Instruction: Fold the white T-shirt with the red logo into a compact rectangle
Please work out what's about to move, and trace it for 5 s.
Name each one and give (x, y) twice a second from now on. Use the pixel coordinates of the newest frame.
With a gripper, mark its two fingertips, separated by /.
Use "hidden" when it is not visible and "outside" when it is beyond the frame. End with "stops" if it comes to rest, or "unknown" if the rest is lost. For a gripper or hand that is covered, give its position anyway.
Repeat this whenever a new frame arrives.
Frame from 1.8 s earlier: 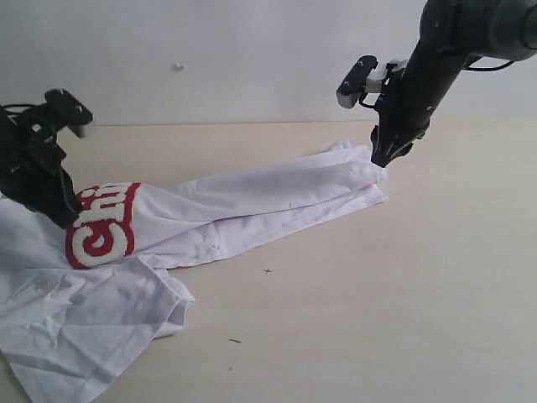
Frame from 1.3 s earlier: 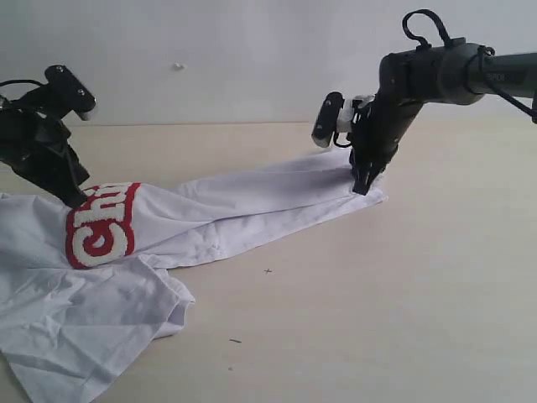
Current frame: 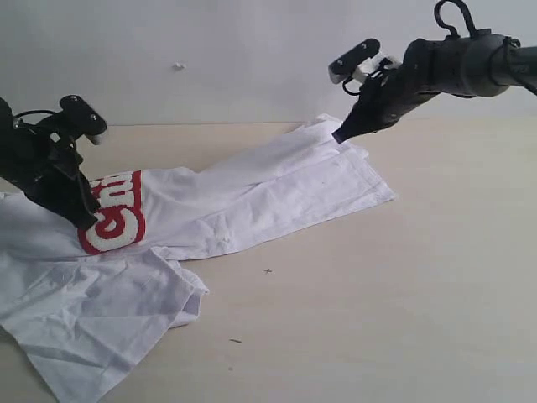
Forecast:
white T-shirt with red logo: (157, 247) (157, 247) (178, 248) (188, 251) (194, 255) (197, 256) (192, 255) (172, 243) stops
robot's left gripper: (97, 209)/(97, 209) (106, 202)/(106, 202) (107, 209)/(108, 209) (113, 253)/(113, 254) (78, 393)/(79, 394) (70, 383)/(70, 384) (67, 234)/(68, 234) (21, 219)/(22, 219) (44, 193)/(45, 193) (42, 176)/(42, 176) (40, 159)/(45, 160)
robot's right gripper: (357, 125)/(357, 125) (358, 151)/(358, 151) (397, 190)/(397, 190) (439, 213)/(439, 213) (386, 187)/(386, 187) (377, 156)/(396, 151) (367, 197)/(367, 197) (363, 176)/(365, 175) (336, 157)/(352, 155) (340, 126)/(340, 126) (341, 133)/(362, 131)

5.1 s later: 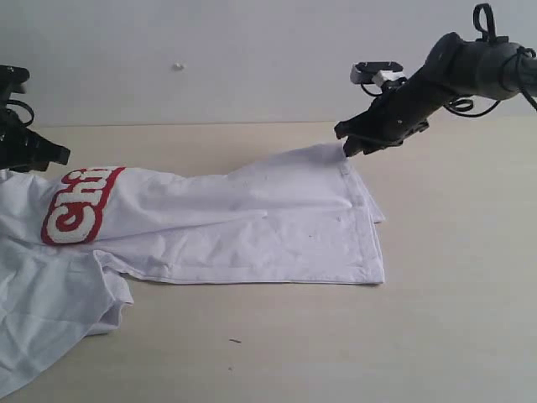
white T-shirt with red logo: (175, 243) (171, 230) (168, 217) (164, 223) (168, 227) (182, 233) (202, 242) (210, 245) (209, 257) (209, 268) (210, 273)
robot's left gripper: (38, 163)/(49, 164) (37, 161)/(49, 163) (37, 159)/(49, 161) (55, 177)/(64, 182) (108, 283)/(109, 284) (47, 236)/(47, 236) (68, 359)/(68, 359) (92, 278)/(92, 278) (89, 339)/(90, 339) (55, 389)/(55, 390) (75, 248)/(75, 249)
robot's right gripper: (346, 149)/(364, 148) (334, 163)/(336, 162) (331, 87)/(333, 88) (334, 92)/(343, 91) (363, 175)/(363, 175) (392, 223)/(393, 223) (414, 227)/(415, 226) (398, 207)/(398, 207) (389, 197)/(390, 197) (364, 192)/(365, 192) (251, 208)/(252, 208)

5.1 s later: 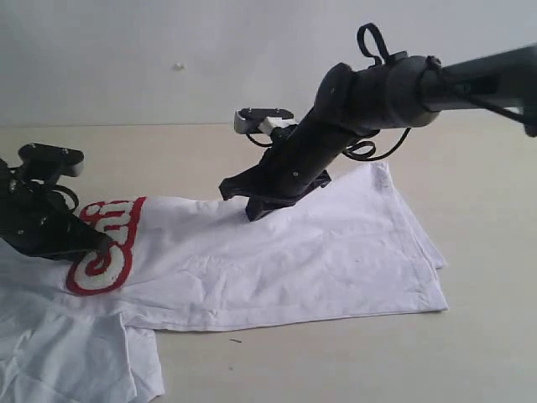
white T-shirt with red logo: (210, 274) (217, 267) (225, 261) (231, 256) (227, 256) (222, 255) (222, 255) (222, 255) (222, 255) (224, 254) (233, 246)
robot's left gripper: (82, 258)/(83, 258) (67, 240)/(68, 240) (37, 236)/(37, 236) (68, 198)/(68, 198) (119, 204)/(120, 205) (76, 156)/(77, 157) (86, 201)/(87, 202) (133, 300)/(137, 305) (167, 324)/(195, 361) (177, 347)/(181, 352) (162, 196)/(162, 201)
robot's right gripper: (252, 215)/(252, 215) (311, 198)/(311, 198) (347, 187)/(347, 187) (375, 184)/(375, 184) (376, 169)/(376, 168) (391, 124)/(392, 124) (413, 129)/(413, 129) (417, 162)/(417, 162) (417, 167)/(417, 167) (415, 165)/(415, 165) (414, 164)/(414, 164)

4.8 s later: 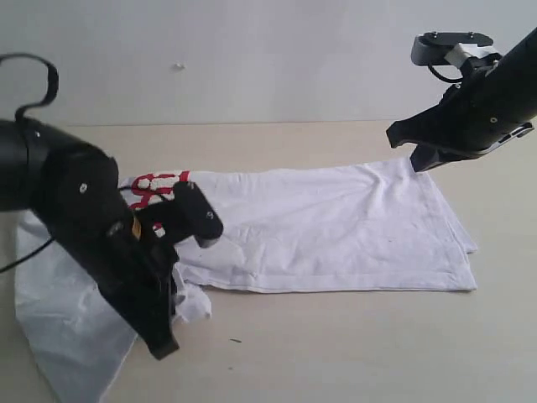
white T-shirt with red logo: (227, 252) (241, 239) (255, 227) stops
robot's left gripper: (166, 323)/(168, 327) (196, 167)/(196, 177) (168, 162)/(178, 186) (160, 220)/(183, 243) (140, 214)/(159, 237) (126, 153)/(140, 175) (112, 159)/(132, 174) (142, 218)/(142, 218) (136, 204)/(136, 205) (143, 193)/(143, 193) (166, 218)/(167, 218)
robot's right gripper: (415, 164)/(415, 164) (413, 163)/(413, 163) (412, 158)/(412, 158) (411, 158)/(411, 158) (406, 158)/(407, 158) (406, 158)/(406, 158) (406, 158)/(406, 158) (406, 158)/(406, 158) (405, 157)/(405, 157) (405, 152)/(405, 152) (405, 165)/(405, 165)

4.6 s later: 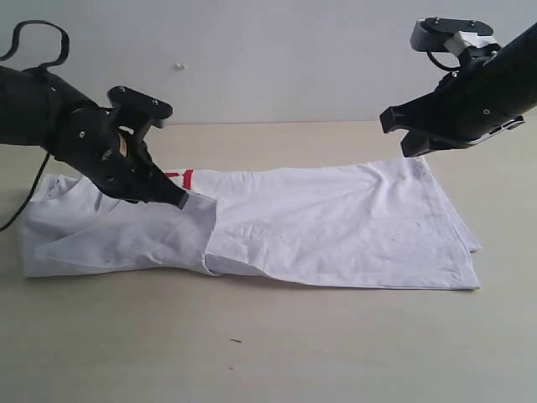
white T-shirt with red logo: (256, 226) (256, 226) (256, 225) (256, 224) (256, 224) (256, 224) (256, 224) (258, 224) (263, 223) (289, 217) (331, 217)
robot's left gripper: (150, 194)/(151, 195) (196, 225)/(196, 226) (225, 235)/(225, 236) (226, 207)/(226, 208) (213, 219)/(214, 220) (58, 177)/(102, 181) (21, 227)/(61, 213) (35, 230)/(67, 217) (63, 230)/(69, 227) (130, 145)/(136, 143) (264, 87)/(270, 85)
robot's right gripper: (404, 151)/(405, 151) (403, 164)/(404, 164) (403, 163)/(403, 163) (403, 163)/(403, 163) (398, 186)/(398, 186) (394, 187)/(395, 187) (394, 187)/(394, 187) (394, 187)/(394, 187) (391, 185)/(397, 185) (397, 162)/(421, 165) (467, 127)/(493, 137)

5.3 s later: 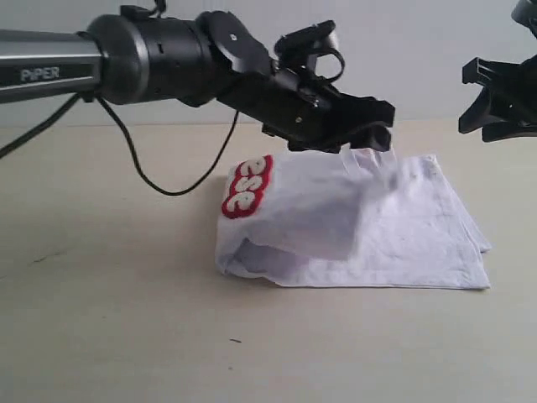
white T-shirt with red logo: (351, 222) (352, 227) (352, 227) (352, 227) (349, 226) (370, 213) (467, 183) (472, 191) (472, 191) (406, 221) (288, 252)
robot's left gripper: (341, 146)/(387, 143) (263, 92)/(288, 95) (198, 105)/(222, 107) (193, 108)/(217, 111) (193, 110)/(217, 113) (193, 110)/(217, 113) (194, 105)/(217, 109) (195, 96)/(218, 99) (199, 95)/(205, 96) (94, 61)/(95, 61) (70, 58)/(70, 58)
robot's right gripper: (458, 126)/(483, 136) (427, 208)/(451, 218) (390, 213)/(421, 222) (396, 221)/(411, 225) (392, 232)/(396, 233) (433, 164)/(438, 164) outside outside (470, 194)/(471, 194) (358, 235)/(358, 235) (202, 266)/(203, 266)

